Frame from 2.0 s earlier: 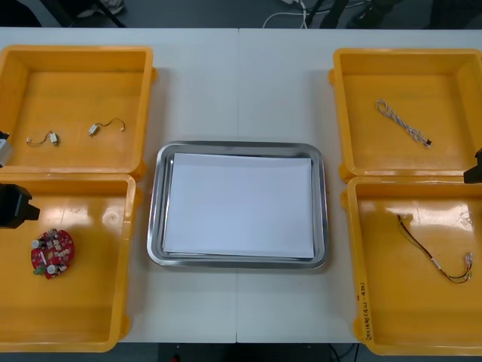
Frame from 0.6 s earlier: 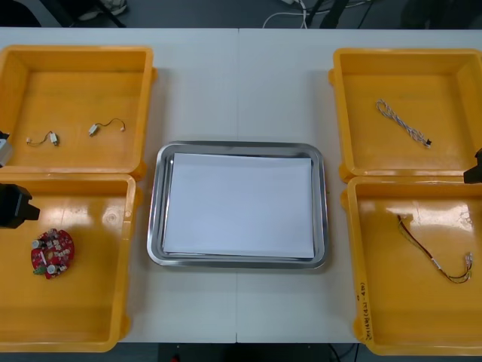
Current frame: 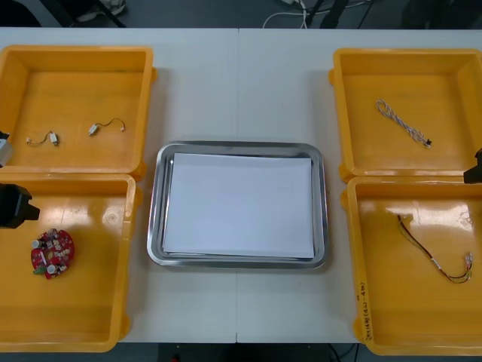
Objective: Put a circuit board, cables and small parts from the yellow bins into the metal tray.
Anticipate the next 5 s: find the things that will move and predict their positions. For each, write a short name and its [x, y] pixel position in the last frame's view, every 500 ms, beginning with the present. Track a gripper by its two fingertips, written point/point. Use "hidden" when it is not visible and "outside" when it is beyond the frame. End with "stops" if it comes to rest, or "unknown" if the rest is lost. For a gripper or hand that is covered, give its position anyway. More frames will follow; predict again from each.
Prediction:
robot's left gripper: [39, 215]/[12, 215] [39, 215]/[12, 215] [39, 215]/[12, 215] [39, 215]/[12, 215] [39, 215]/[12, 215] [38, 224]/[11, 224] [36, 228]/[12, 222] [36, 242]/[13, 233] [49, 256]/[31, 242] [48, 270]/[31, 254] [37, 279]/[25, 258]
robot's right gripper: [465, 179]/outside [465, 179]/outside [465, 179]/outside [465, 179]/outside [465, 179]/outside [463, 177]/outside [462, 189]/outside [458, 201]/outside [455, 225]/outside [455, 245]/[480, 243] [453, 256]/[477, 248]

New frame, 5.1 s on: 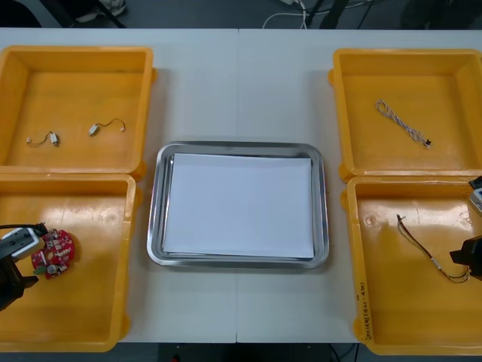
round red circuit board: [53, 253] [53, 253] [53, 253] [53, 253] [50, 252] [49, 251] [44, 233] [36, 204] [50, 185] [96, 180] [142, 176]
red, black and yellow cable: [438, 256] [438, 256] [438, 256] [438, 256] [438, 256] [437, 256] [438, 256] [439, 256] [447, 243] [464, 208] [480, 173]
robot's left gripper: [37, 279]/[25, 258] [38, 279]/[26, 258] [44, 285]/[32, 264] [44, 283]/[32, 264] [51, 276]/[41, 259] [47, 269]/[45, 266] [33, 266]/[32, 263] [15, 240]/[14, 236] [54, 195]/[51, 192] [100, 185]/[97, 181] [139, 194]/[136, 190]
robot's right gripper: [451, 256]/[474, 248] [432, 258]/[452, 246] [422, 258]/[442, 247] [422, 259]/[442, 249] [424, 264]/[444, 254] [417, 263]/[436, 252] [421, 258]/[433, 252] [427, 254]/[427, 254] [437, 253]/[437, 252] [467, 232]/[467, 231] outside

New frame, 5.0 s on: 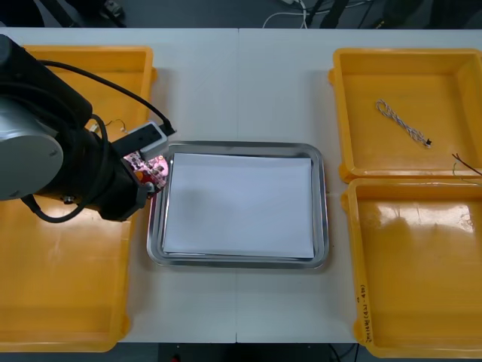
round red circuit board: [142, 176] [159, 198] [180, 207] [187, 211] [194, 216] [194, 219] [192, 223] stops
red, black and yellow cable: [480, 173] [480, 154] [448, 148] [417, 155] [385, 163] [368, 168] [366, 169] [360, 171] [342, 179] [308, 198] [284, 210]
robot's left gripper: [139, 194]/[136, 190] [153, 214]/[151, 210] [176, 222]/[174, 218] [186, 230]/[184, 226] [190, 233]/[188, 230] [189, 234]/[187, 231] [189, 239]/[184, 230] [194, 243]/[182, 223] [191, 240]/[177, 220] [159, 228]/[144, 208] [138, 185]/[119, 167]
robot's right gripper: outside outside [450, 151]/[450, 151] [414, 164]/[414, 163] [389, 166]/[390, 166] [371, 172]/[371, 171] [371, 172]/[371, 171] [371, 172]/[371, 171] [342, 182]/[342, 181] [308, 199]/[308, 198] [283, 205]/[283, 205]

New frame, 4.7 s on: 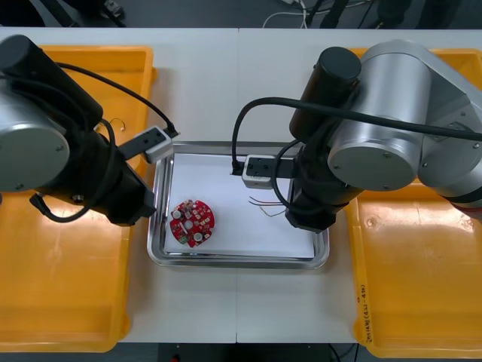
red, black and yellow cable: [294, 206] [278, 213] [273, 222] [271, 227] [271, 230] stops
robot's left gripper: [152, 209]/[136, 190] [119, 175]/[100, 160] [75, 151]/[52, 140] [43, 140]/[16, 133] [37, 141]/[10, 138] [39, 135]/[13, 134] [48, 135]/[24, 134] [59, 130]/[36, 131] [68, 137]/[46, 137] [66, 142]/[44, 142] [57, 141]/[52, 141]
robot's right gripper: [296, 206]/[296, 205] [278, 211]/[278, 210] [276, 227]/[276, 226] [274, 236]/[274, 235] [272, 240]/[275, 226] [271, 241]/[276, 218] [282, 233]/[289, 210] [297, 199]/[307, 177] [325, 158]/[338, 137] [379, 116]/[400, 101] [424, 102]/[450, 92]

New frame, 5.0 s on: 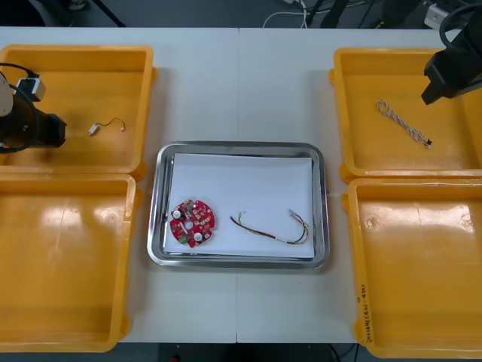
robot's left gripper: [57, 141]/[52, 141] [53, 141]/[48, 141] [29, 130]/[23, 129] [21, 119]/[15, 117] [92, 124]/[86, 122] [150, 147]/[145, 145] [177, 163]/[172, 162] [185, 174]/[180, 173] [190, 179]/[185, 178] [189, 180]/[184, 179] [198, 179]/[177, 176]
robot's right gripper: [424, 102]/[450, 92] [466, 99]/outside [455, 98]/outside [430, 91]/[455, 92] [421, 100]/[444, 98] [424, 103]/[445, 95] [423, 117]/[443, 108] [422, 117]/[439, 106] [423, 119]/[440, 108] [416, 119]/[433, 109] [408, 124]/[424, 115]

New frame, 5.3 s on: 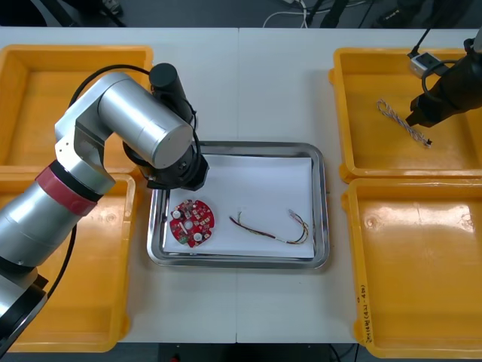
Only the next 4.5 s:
twisted white cable: [404, 124] [404, 124] [404, 124] [405, 121] [405, 113] [409, 108] [421, 89] [409, 75] [370, 88] [328, 120]
robot's left gripper: [195, 181]/[173, 177] [172, 163]/[147, 162] [140, 132]/[115, 130] [103, 131]/[79, 128] [93, 137]/[71, 132] [97, 127]/[75, 123] [100, 127]/[79, 123] [103, 132]/[82, 127] [102, 134]/[90, 130] [98, 134]/[94, 133]
robot's right gripper: [408, 123]/[425, 114] [398, 131]/[415, 123] [396, 131]/[412, 124] [404, 126]/[404, 126] [402, 113]/[402, 113] [409, 109]/[409, 109] [426, 93]/[426, 92] [409, 71]/[409, 71] [369, 85]/[370, 85] [324, 119]/[324, 119]

